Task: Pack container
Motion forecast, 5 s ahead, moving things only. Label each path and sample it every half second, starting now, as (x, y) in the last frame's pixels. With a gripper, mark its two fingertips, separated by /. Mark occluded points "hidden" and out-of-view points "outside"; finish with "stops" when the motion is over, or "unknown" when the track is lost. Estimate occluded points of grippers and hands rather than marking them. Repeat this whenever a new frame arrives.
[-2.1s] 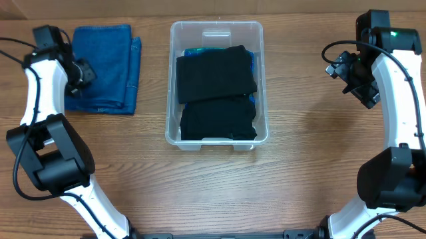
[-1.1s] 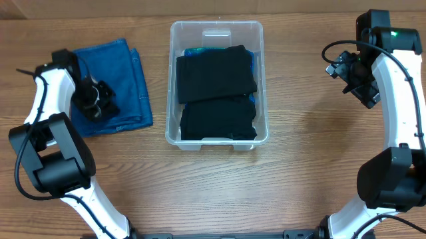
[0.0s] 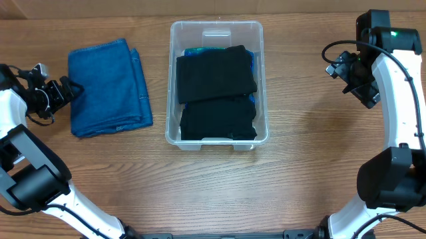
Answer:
folded blue jeans: (109, 88) (109, 88) (109, 88) (96, 74) (80, 57) (142, 30) (217, 56) (236, 68) (236, 71) (237, 73) (234, 75)
robot's left gripper: (63, 103)/(83, 88) (71, 110)/(91, 96) (80, 104)/(94, 92) (88, 100)/(90, 98) (60, 50)/(61, 48) outside (207, 37)/(211, 34) (233, 51)/(238, 49) (248, 44)/(252, 42) (227, 62)/(251, 53) (190, 64)/(214, 55)

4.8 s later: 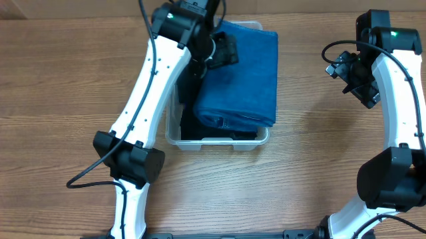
folded blue jeans: (238, 74) (228, 77) (218, 79) stops
robot's left gripper: (209, 68)/(235, 59) (183, 58)/(195, 53) (197, 54)/(197, 54) (225, 71)/(225, 71) (232, 49)/(233, 49) (214, 46)/(216, 46) (144, 44)/(188, 31) (23, 180)/(74, 184) (69, 206)/(116, 209) (114, 147)/(156, 159) (122, 130)/(162, 143)

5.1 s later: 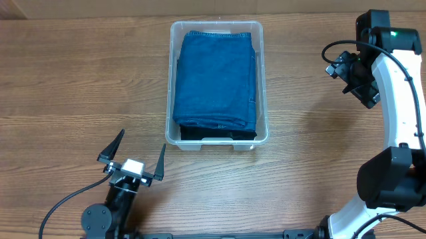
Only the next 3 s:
robot's left gripper: (124, 130)/(163, 143) (118, 137)/(155, 144) stops
robot's right gripper: (338, 84)/(368, 105) (338, 84)/(368, 105) (342, 81)/(372, 104) (398, 109)/outside (321, 128)/(354, 131) (311, 130)/(342, 127) (306, 134)/(335, 136)

